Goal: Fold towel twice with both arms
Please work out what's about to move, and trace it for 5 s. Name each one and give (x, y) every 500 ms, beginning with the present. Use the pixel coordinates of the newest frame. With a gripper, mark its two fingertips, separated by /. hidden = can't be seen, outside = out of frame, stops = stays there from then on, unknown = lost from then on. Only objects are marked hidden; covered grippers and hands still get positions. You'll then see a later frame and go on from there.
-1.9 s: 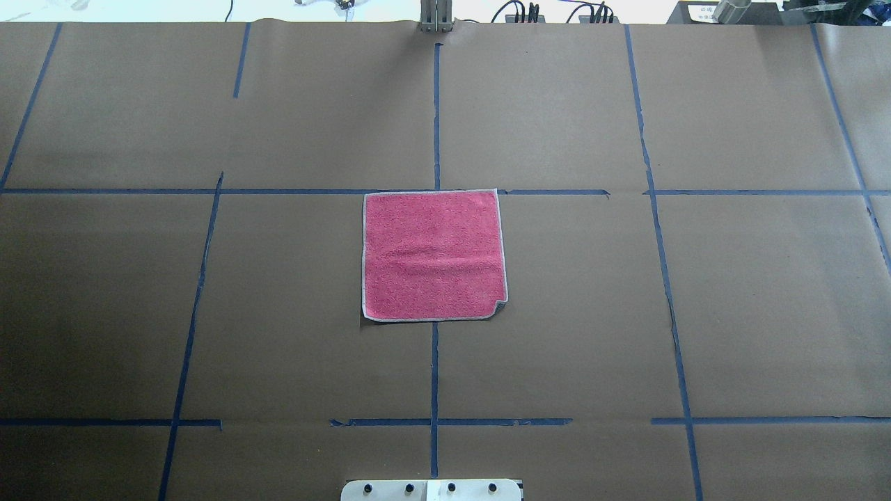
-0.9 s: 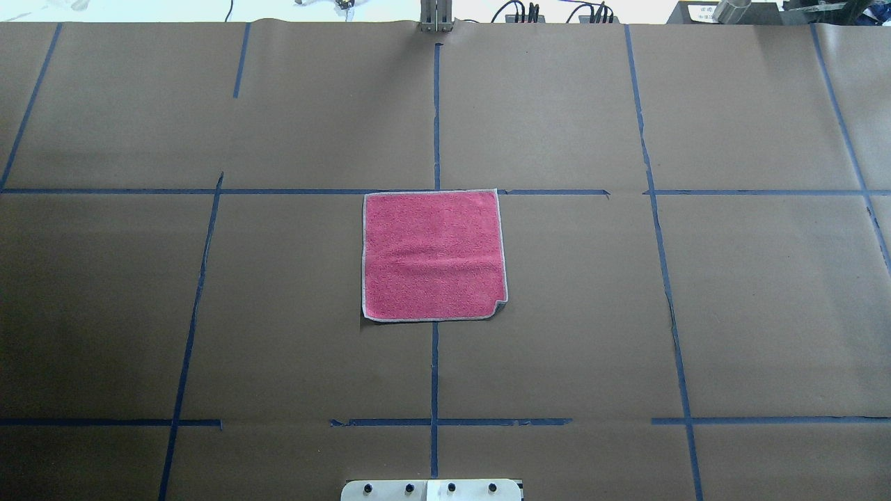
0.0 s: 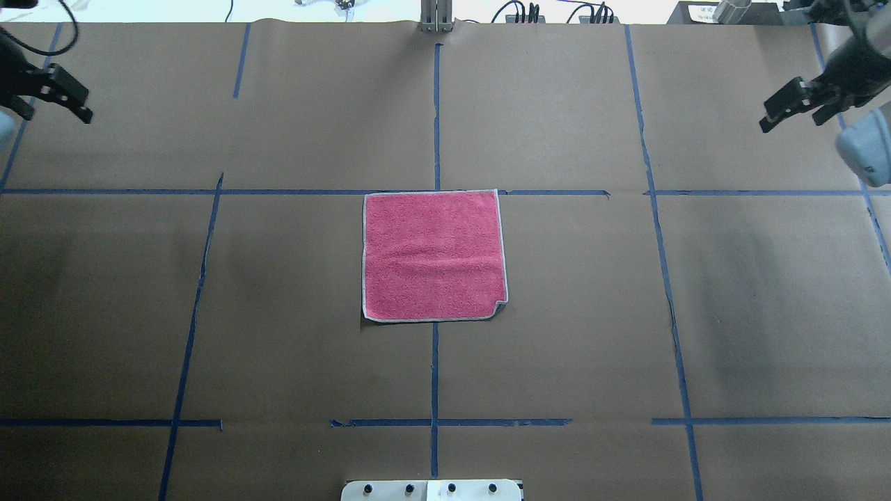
robot's left gripper: (29, 117)/(84, 120) (182, 142)/(236, 137) (294, 201)/(345, 183) (338, 260)/(384, 230) (350, 306)/(391, 270) (343, 339)/(386, 304) (343, 345)/(386, 312) (338, 335)/(381, 303) (343, 332)/(378, 306) (350, 329)/(373, 312) (355, 326)/(368, 316)
robot's right gripper: (765, 129)/(814, 122) (647, 136)/(699, 136) (564, 183)/(618, 192) (514, 243)/(565, 262) (499, 285)/(549, 306) (495, 302)/(545, 322) stops

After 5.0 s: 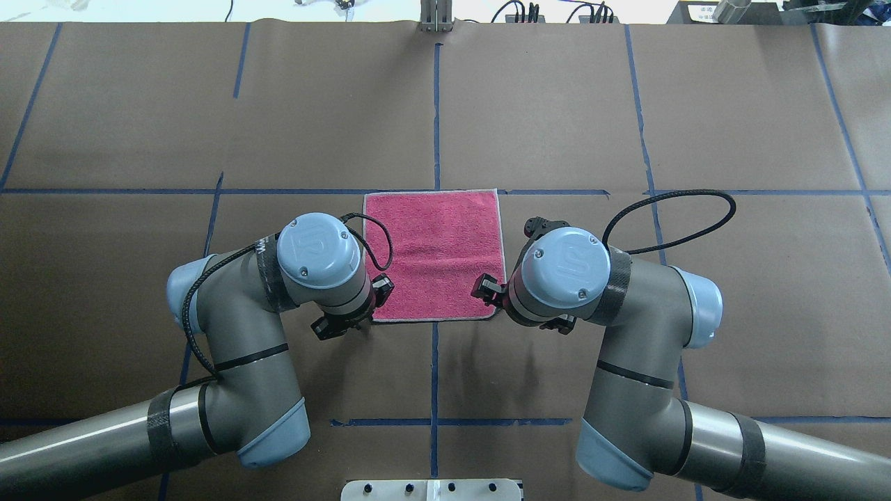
robot's right gripper: (491, 302)/(541, 322) (490, 301)/(541, 322) (491, 301)/(541, 322) (490, 302)/(540, 322) (489, 301)/(540, 322) (489, 301)/(540, 322) (493, 299)/(542, 320) (489, 296)/(537, 316) (474, 291)/(521, 311) (475, 293)/(517, 311) (482, 295)/(508, 306)

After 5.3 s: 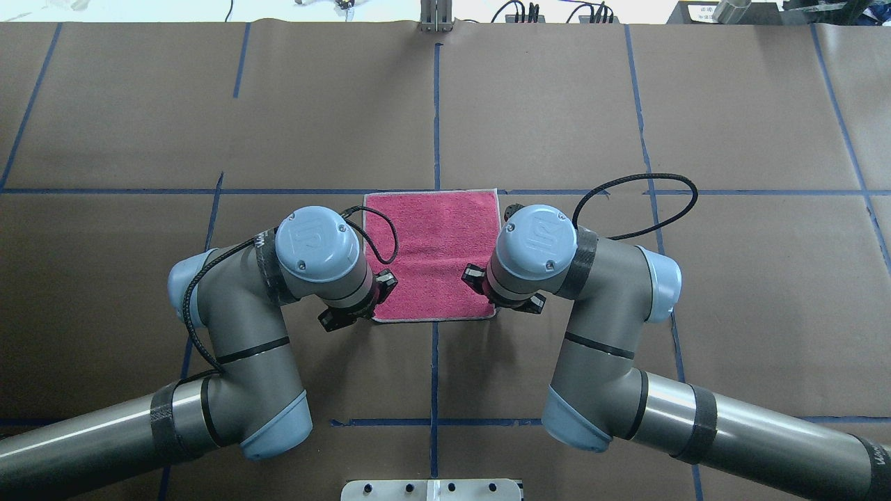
pink and grey towel: (433, 256) (433, 256) (433, 256) (433, 256) (434, 255) (434, 249) (434, 243) (434, 239) (434, 236) (434, 233) (434, 229)
robot's left gripper: (368, 314)/(368, 314) (367, 312)/(368, 312) (368, 311)/(368, 311) (369, 310)/(370, 310) (369, 307)/(370, 307) (372, 290)/(372, 290) (372, 277)/(372, 276) (373, 267)/(373, 266) (375, 253)/(375, 253) (373, 240)/(373, 240) (370, 227)/(370, 227)
robot's right gripper: (492, 299)/(500, 302) (492, 298)/(506, 304) (500, 300)/(500, 300) (502, 298)/(502, 298) (501, 295)/(501, 295) (503, 288)/(503, 288) (503, 272)/(503, 272) (503, 260)/(503, 260) (506, 247)/(506, 247) (502, 232)/(502, 232) (509, 220)/(509, 220)

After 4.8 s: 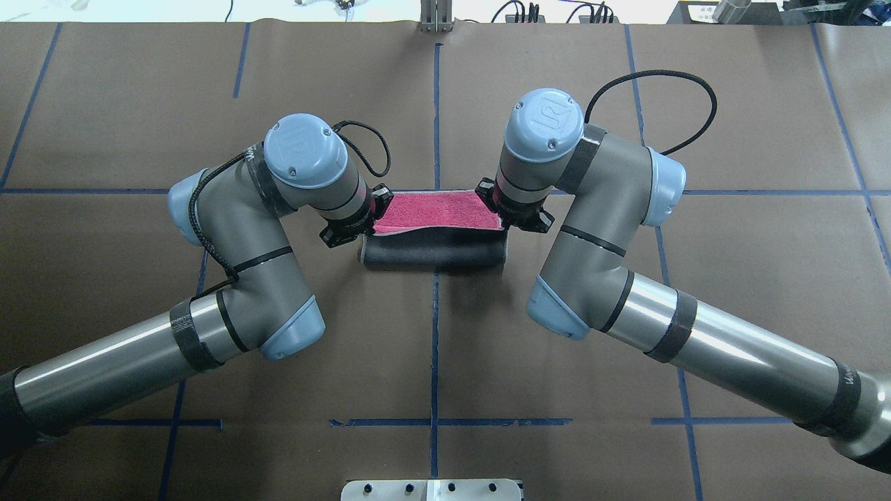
pink and grey towel: (434, 230) (434, 227) (434, 224) (434, 221) (436, 216) (441, 214) stops
robot's left gripper: (369, 232)/(369, 231) (373, 221)/(373, 221) (372, 213)/(372, 213) (369, 198)/(369, 198) (366, 196)/(366, 195) (352, 200)/(377, 183) (342, 200)/(383, 173) (329, 195)/(372, 168) (307, 204)/(353, 180) (317, 231)/(364, 209) (342, 253)/(388, 233)
robot's right gripper: (507, 225)/(507, 225) (507, 213)/(507, 213) (501, 200)/(501, 200) (506, 186)/(506, 186) (509, 184)/(509, 184) (513, 176)/(513, 176) (499, 165)/(524, 177) (521, 153)/(565, 173) (574, 158)/(622, 175) (596, 173)/(647, 190) (596, 177)/(647, 194)

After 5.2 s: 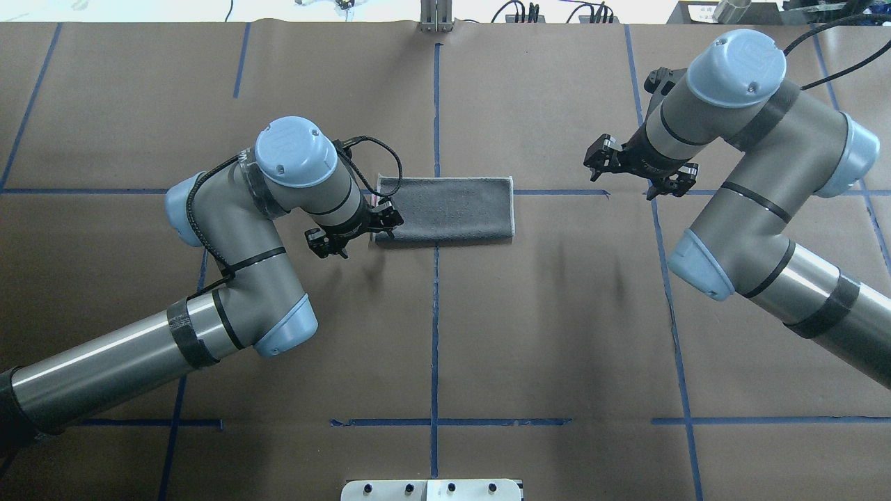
pink and grey towel: (444, 210) (444, 210) (444, 210) (444, 210) (444, 210) (446, 209) (455, 209) (464, 207) (472, 205) (477, 206) (480, 206)
robot's left gripper: (345, 254)/(390, 235) (359, 250)/(393, 234) (364, 248)/(391, 234) (368, 247)/(387, 237) (378, 242)/(379, 242) (382, 230)/(383, 230) (400, 215)/(401, 215) (437, 202)/(438, 201) (466, 198)/(467, 198) (488, 206)/(489, 205) (505, 210)/(506, 210)
robot's right gripper: (595, 178)/(646, 195) (594, 181)/(645, 197) (593, 181)/(644, 198) (592, 181)/(643, 197) (592, 179)/(643, 196) (592, 179)/(643, 196) (593, 180)/(644, 197) (614, 185)/(668, 199) (648, 186)/(703, 197) stops

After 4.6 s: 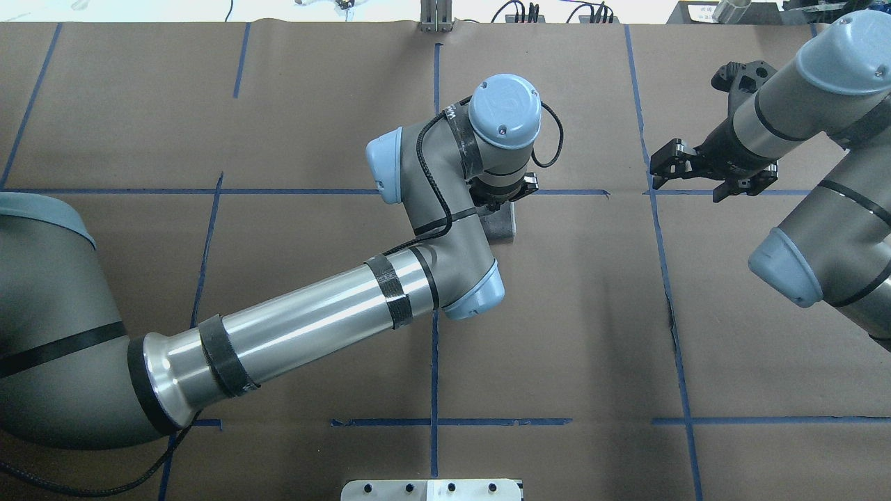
robot's left gripper: (492, 207)/(493, 207) (509, 211)/(510, 211) (512, 217)/(514, 217) (479, 204)/(512, 204) (401, 184)/(453, 178) (257, 161)/(315, 157) (103, 121)/(167, 129) outside outside outside outside
robot's right gripper: (656, 185)/(712, 197) (653, 181)/(708, 192) (652, 180)/(707, 191) (651, 180)/(707, 192) (651, 180)/(707, 191) (670, 173)/(727, 182) (781, 144)/(844, 142) outside outside outside outside

